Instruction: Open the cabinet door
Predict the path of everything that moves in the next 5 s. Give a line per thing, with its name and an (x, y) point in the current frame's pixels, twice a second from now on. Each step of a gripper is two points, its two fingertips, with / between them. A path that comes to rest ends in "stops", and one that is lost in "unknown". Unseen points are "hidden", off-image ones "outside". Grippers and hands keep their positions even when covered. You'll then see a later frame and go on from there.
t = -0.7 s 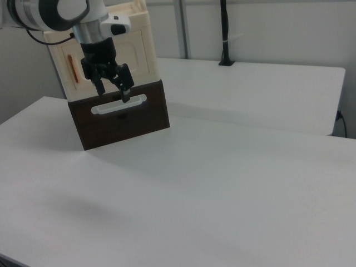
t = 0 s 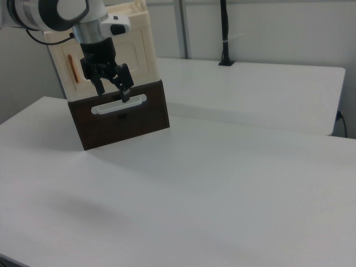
gripper: (126, 101)/(104, 95) (126, 101)/(103, 95) (126, 101)/(103, 95) (128, 101)/(102, 97) (123, 88)/(95, 89) (94, 68)/(73, 69) (84, 59)/(69, 60) (77, 59)/(62, 60) (79, 60)/(66, 60) (73, 61)/(69, 61) (75, 65)/(71, 64)

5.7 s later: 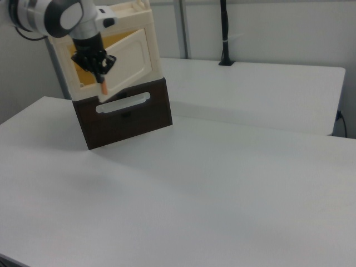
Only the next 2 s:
cream cabinet door with orange handle: (122, 64) (143, 64) (159, 63) (163, 61) (166, 60)
gripper: (100, 81)/(99, 81) (162, 93)/(142, 88) (193, 87)/(166, 78) (154, 92)/(127, 85) (120, 92)/(94, 86)

